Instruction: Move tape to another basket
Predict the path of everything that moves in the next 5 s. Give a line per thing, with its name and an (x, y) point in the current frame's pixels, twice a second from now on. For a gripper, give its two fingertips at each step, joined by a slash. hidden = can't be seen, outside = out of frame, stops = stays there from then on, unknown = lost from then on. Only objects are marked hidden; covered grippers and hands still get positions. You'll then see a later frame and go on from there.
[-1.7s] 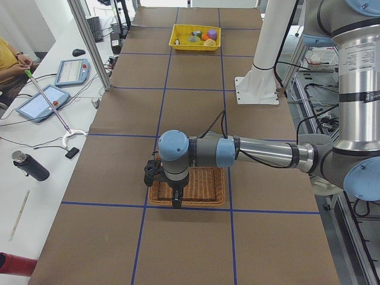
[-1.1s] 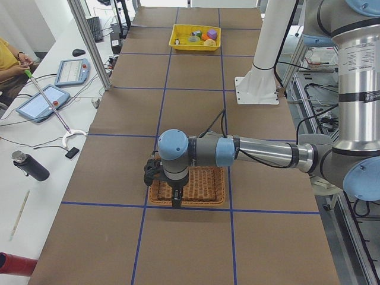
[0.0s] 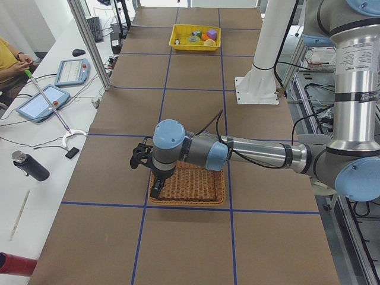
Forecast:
yellow tape roll: (194, 40) (194, 40) (194, 40) (194, 40) (193, 40) (192, 39) (192, 39) (186, 34) (182, 36) (178, 39) (174, 41)
robot's left gripper: (155, 195)/(163, 175) (150, 196)/(159, 176) (148, 198)/(158, 179) (148, 198)/(158, 178) (148, 198)/(158, 179) (148, 199)/(158, 179) (148, 199)/(158, 179) (148, 198)/(158, 178) (144, 191)/(154, 172) (134, 172)/(144, 154) (131, 137)/(140, 120)
robot's right gripper: (176, 6)/(173, 0) (178, 19)/(173, 15) (183, 32)/(178, 28) (187, 39)/(182, 35) (189, 41)/(184, 37) (189, 42)/(185, 39) (187, 39)/(186, 38) (183, 33)/(182, 32) (176, 31)/(174, 30) (172, 34)/(171, 33) (171, 37)/(170, 36)

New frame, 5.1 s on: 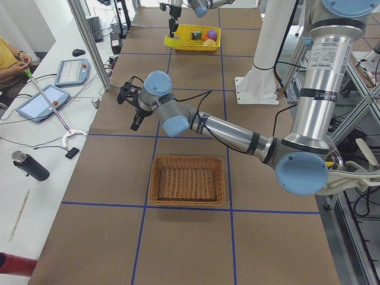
robot's left gripper: (133, 129)/(141, 113) (146, 106)/(153, 91) (159, 91)/(166, 75) (167, 81)/(174, 66) (171, 77)/(179, 63) (173, 76)/(181, 62) (174, 77)/(182, 63) (175, 77)/(183, 63) (176, 77)/(184, 63) (177, 77)/(184, 64) (179, 75)/(183, 67)
robot's right gripper: (171, 38)/(170, 37) (170, 46)/(169, 45) (171, 57)/(170, 56) (172, 64)/(172, 63) (177, 67)/(176, 66) (180, 68)/(179, 67) (182, 67)/(181, 67) stops

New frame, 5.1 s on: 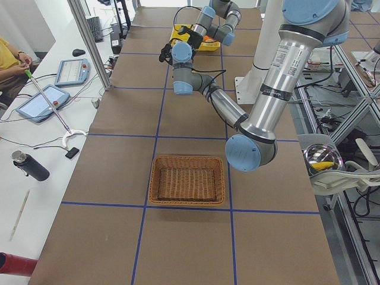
yellow tape roll: hidden hidden hidden hidden (176, 111) hidden hidden hidden (176, 174) (179, 167) (180, 163)
robot's left gripper: (179, 75)/(183, 67) (179, 76)/(183, 68) (179, 80)/(183, 72) (179, 93)/(182, 85) (176, 118)/(178, 108) (180, 153)/(181, 142) (183, 179)/(184, 168) (179, 184)/(180, 173) (175, 188)/(179, 169) (169, 183)/(173, 164) (158, 187)/(163, 167)
robot's right gripper: (183, 65)/(179, 66) (186, 63)/(180, 64) (179, 60)/(175, 60) (166, 47)/(163, 43) (167, 33)/(165, 27) (172, 19)/(170, 13) (180, 12)/(177, 6) stops

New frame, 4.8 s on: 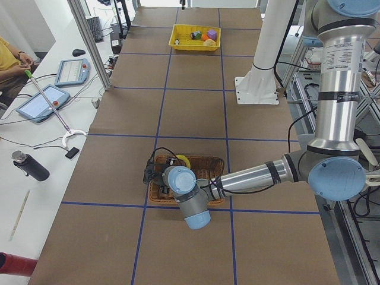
robot's left gripper: (163, 183)/(168, 163) (142, 203)/(150, 183) (124, 219)/(136, 200) (147, 219)/(154, 198) (158, 219)/(163, 197) stops

